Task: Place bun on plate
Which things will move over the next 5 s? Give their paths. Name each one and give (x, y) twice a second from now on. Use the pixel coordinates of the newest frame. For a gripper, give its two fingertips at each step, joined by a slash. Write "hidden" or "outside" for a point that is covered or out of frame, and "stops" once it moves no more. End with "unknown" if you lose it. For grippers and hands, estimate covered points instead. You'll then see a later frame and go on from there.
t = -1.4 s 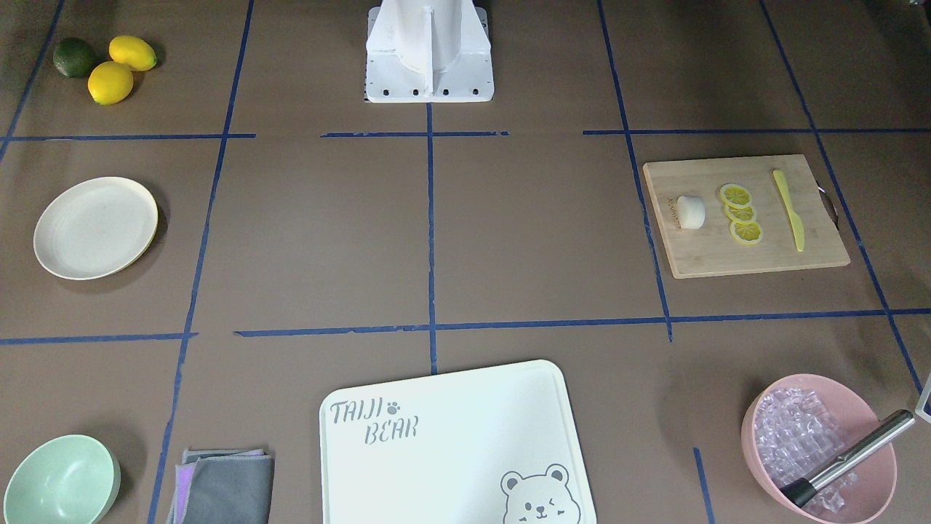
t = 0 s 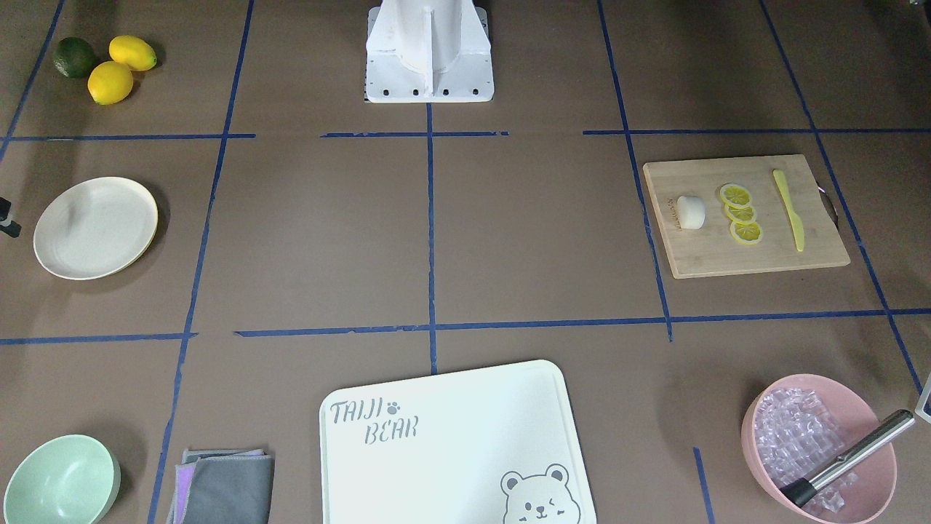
round cream plate: (96, 229) (96, 229) (96, 229) (106, 225) (126, 216) (201, 220) (328, 233) (374, 231) (403, 226) (432, 221) (432, 221)
robot's right gripper: (17, 234)/outside (56, 227)/(9, 237) (63, 221)/(22, 229) (57, 224)/(41, 228) (60, 225)/(57, 225) (123, 230)/(121, 230) (270, 238)/(268, 238) (369, 224)/(367, 224) (382, 219)/(379, 219) (375, 225)/(333, 227) (236, 258)/(174, 266)

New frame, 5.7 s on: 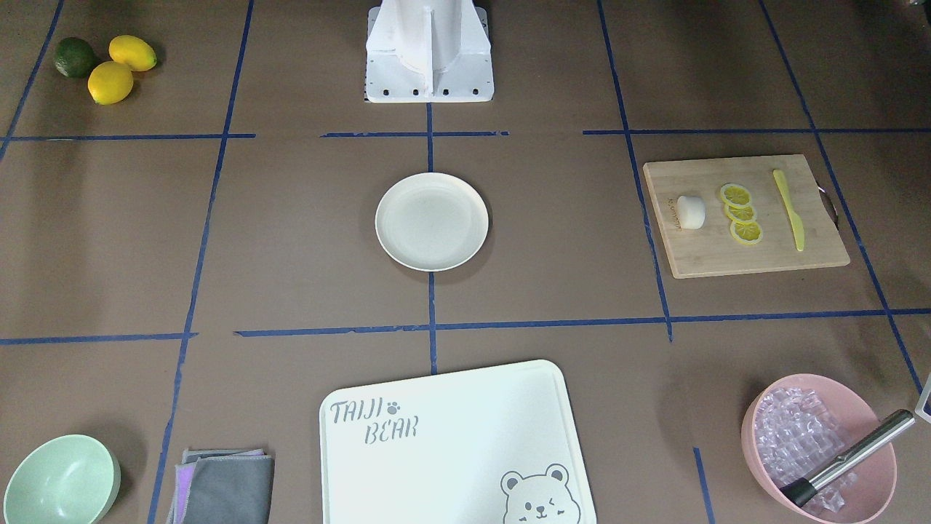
small white bun: (691, 213) (691, 213) (691, 213) (691, 213) (691, 213) (685, 213) (669, 214) (577, 213) (485, 213) (448, 211) (433, 210)
robot's left gripper: outside (882, 215)/(831, 208) (765, 215)/(716, 210) (722, 209)/(675, 206) (714, 209)/(672, 206) (697, 211)/(681, 209) (673, 213)/(668, 213) (589, 220)/(585, 220) (483, 208)/(478, 208) (438, 205)/(428, 205) (446, 206)/(409, 208)

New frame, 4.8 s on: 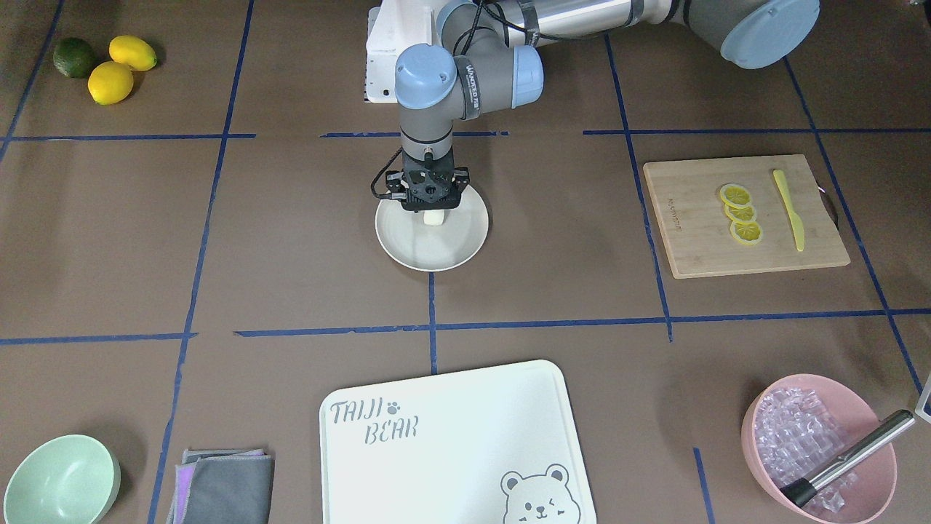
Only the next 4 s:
robot's left gripper: (440, 207)/(417, 208) (451, 204)/(403, 206) (525, 189)/(471, 187) (726, 201)/(667, 190) outside/(878, 173) outside outside stops

